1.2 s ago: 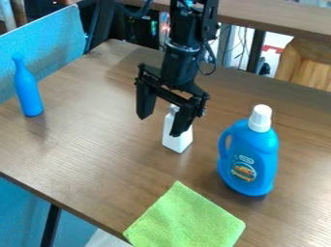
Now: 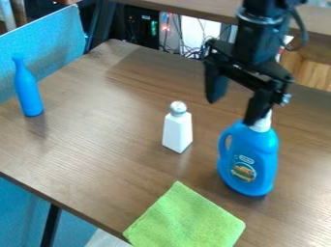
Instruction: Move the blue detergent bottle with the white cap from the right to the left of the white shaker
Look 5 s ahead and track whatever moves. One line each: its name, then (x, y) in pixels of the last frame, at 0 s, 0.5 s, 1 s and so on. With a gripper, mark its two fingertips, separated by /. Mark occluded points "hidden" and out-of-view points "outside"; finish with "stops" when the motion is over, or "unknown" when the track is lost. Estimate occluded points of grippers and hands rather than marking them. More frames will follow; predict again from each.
blue detergent bottle with white cap: (249, 154) (249, 154) (249, 154) (249, 153) (248, 152) (240, 150) (202, 144) (164, 137) (129, 136) (100, 143) (89, 145)
black robot gripper: (213, 101)/(249, 124) (217, 94)/(254, 117) (208, 95)/(245, 117) (218, 107)/(252, 128) (226, 112)/(256, 130) (225, 115)/(251, 130) (186, 108)/(208, 123) (147, 102)/(166, 116) (112, 101)/(130, 114) (86, 108)/(102, 120) (69, 112)/(86, 124)

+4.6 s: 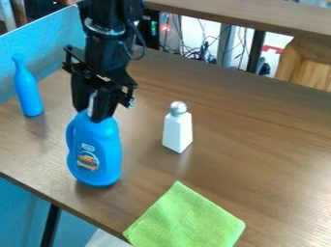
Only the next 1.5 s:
blue detergent bottle with white cap: (95, 144) (87, 145) (84, 145) (84, 145)
black robot gripper: (81, 110)/(97, 121) (66, 113)/(84, 125) (52, 106)/(82, 124) (93, 90)/(124, 114)

